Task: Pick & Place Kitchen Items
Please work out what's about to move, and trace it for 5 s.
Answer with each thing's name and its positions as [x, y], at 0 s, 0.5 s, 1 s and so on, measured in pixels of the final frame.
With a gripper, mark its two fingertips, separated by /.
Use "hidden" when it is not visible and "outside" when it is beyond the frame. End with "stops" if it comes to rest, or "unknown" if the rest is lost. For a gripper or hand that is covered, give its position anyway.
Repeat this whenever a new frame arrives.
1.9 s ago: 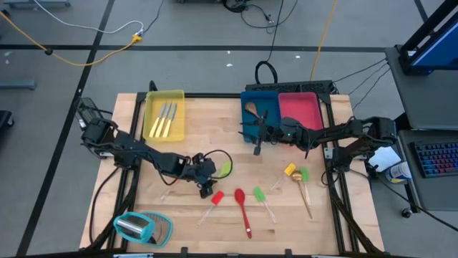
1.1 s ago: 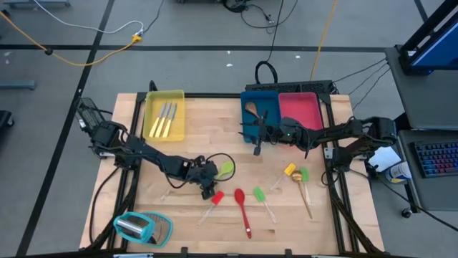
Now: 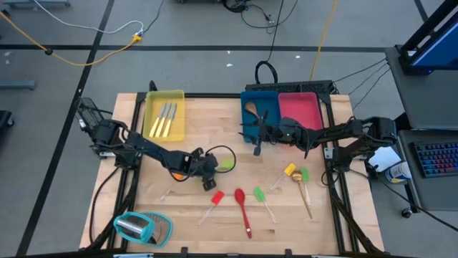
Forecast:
lime green spoon: [217, 169] [224, 156] [231, 143] [238, 130] [237, 126] [236, 123] [236, 124] [236, 125] [251, 116] [263, 112] [260, 111]
robot's left gripper: [214, 167]/[215, 169] [221, 145]/[222, 146] [231, 132]/[232, 134] [235, 130]/[236, 132] [233, 125]/[234, 127] [231, 124]/[232, 126] [232, 126]/[234, 128] [232, 127]/[234, 130] [230, 128]/[234, 134] stops
robot's right gripper: [238, 132]/[240, 125] [240, 136]/[241, 129] [244, 136]/[246, 131] [242, 128]/[244, 124] [233, 127]/[236, 123] [231, 124]/[234, 119] [232, 123]/[232, 122] [233, 123]/[233, 122] [248, 115]/[249, 114] [260, 110]/[260, 110] [257, 111]/[258, 110]

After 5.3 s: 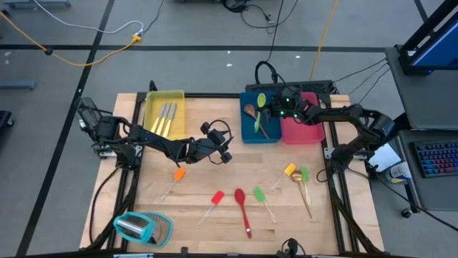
robot's left gripper: [229, 131]/[233, 137] [229, 131]/[233, 137] [229, 131]/[233, 137] [229, 131]/[233, 137] [228, 132]/[232, 137] [228, 132]/[232, 138] [227, 131]/[231, 137] [227, 124]/[231, 129] [231, 121]/[234, 126] [230, 118]/[234, 124] [231, 116]/[235, 122]
robot's right gripper: [258, 107]/[259, 107] [257, 107]/[258, 107] [263, 105]/[265, 104] [264, 108]/[268, 107] [253, 109]/[256, 106] [241, 133]/[243, 129] [241, 152]/[242, 145] [266, 167]/[268, 161] [295, 180]/[301, 176] [297, 189]/[303, 186] [295, 195]/[301, 191]

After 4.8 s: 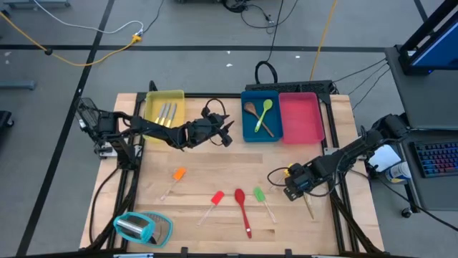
gold metal spoon: [302, 192] [302, 192] [302, 192] [302, 192] [306, 191] [301, 187] [288, 169] [281, 143] [274, 116] [274, 108] [270, 113]
robot's left gripper: [230, 116]/[234, 121] [231, 116]/[235, 122] [232, 117]/[235, 122] [232, 117]/[235, 122] [232, 116]/[236, 122] [232, 117]/[235, 122] [232, 122]/[236, 127] [235, 132]/[238, 137] [235, 140]/[238, 146] stops
robot's right gripper: [297, 194]/[303, 191] [296, 194]/[302, 190] [299, 189]/[305, 185] [300, 191]/[306, 187] [305, 187]/[305, 187] [299, 185]/[299, 185] [280, 165]/[280, 165] [263, 131]/[263, 131] [269, 103]/[270, 102] [268, 107]/[269, 107] [269, 109]/[270, 109]

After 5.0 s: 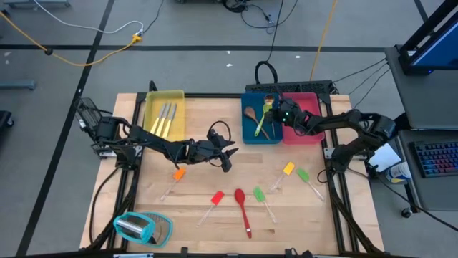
robot's left gripper: [235, 143]/[238, 148] [234, 141]/[238, 147] [234, 140]/[237, 145] [233, 139]/[236, 144] [233, 141]/[236, 147] [234, 141]/[236, 147] [233, 133]/[236, 139] [237, 129]/[239, 136] [232, 145]/[233, 151] [228, 161]/[228, 168] [226, 171]/[225, 178]
robot's right gripper: [269, 109]/[270, 109] [269, 107]/[271, 107] [262, 105]/[265, 103] [248, 117]/[251, 113] [243, 140]/[244, 133] [242, 146]/[243, 139] [243, 165]/[243, 157] [236, 179]/[238, 171] [228, 203]/[232, 197] [240, 210]/[246, 206] [242, 211]/[247, 206]

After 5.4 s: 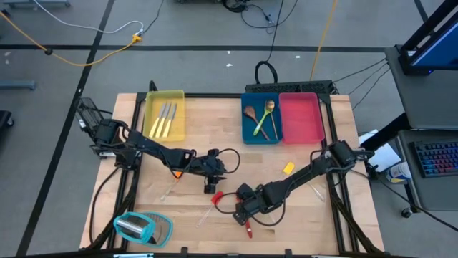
red spoon: [243, 211] [245, 201] [247, 192] [252, 156] [259, 120] [261, 112] stops
robot's left gripper: [227, 171]/[226, 178] [227, 171]/[226, 178] [227, 171]/[226, 178] [227, 171]/[226, 178] [225, 168]/[225, 174] [221, 162]/[221, 168] [221, 161]/[222, 167] [224, 160]/[224, 167] [226, 160]/[226, 167] [221, 161]/[222, 167] [218, 171]/[221, 177]
robot's right gripper: [241, 208]/[246, 202] [243, 201]/[244, 199] [242, 195]/[242, 194] [251, 150]/[252, 149] [257, 105]/[258, 104] [258, 107]/[259, 107] [260, 112]/[262, 111] [258, 113]/[262, 111] [248, 113]/[253, 110] [230, 113]/[234, 108] [225, 127]/[229, 121]

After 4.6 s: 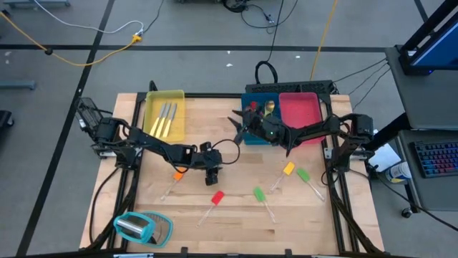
orange spatula with clear handle: [174, 182] [174, 182] [174, 182] [174, 182] [174, 182] [174, 182] [174, 182] [173, 181] [171, 178] [176, 174] [194, 173]
robot's left gripper: [220, 162]/[221, 168] [218, 172]/[221, 178] [210, 176]/[213, 182] [176, 164]/[180, 168] [168, 165]/[173, 170] [176, 170]/[180, 176] [175, 167]/[181, 176] [177, 170]/[182, 178] [179, 172]/[182, 177] [183, 173]/[184, 174] [206, 171]/[206, 172]
robot's right gripper: [229, 116]/[233, 110] [224, 132]/[228, 125] [225, 165]/[227, 158] [230, 183]/[231, 176] [232, 189]/[233, 182] [232, 189]/[233, 182] [232, 189]/[233, 182] [232, 189]/[233, 182] [232, 189]/[233, 182] [232, 189]/[233, 181] [230, 183]/[231, 176]

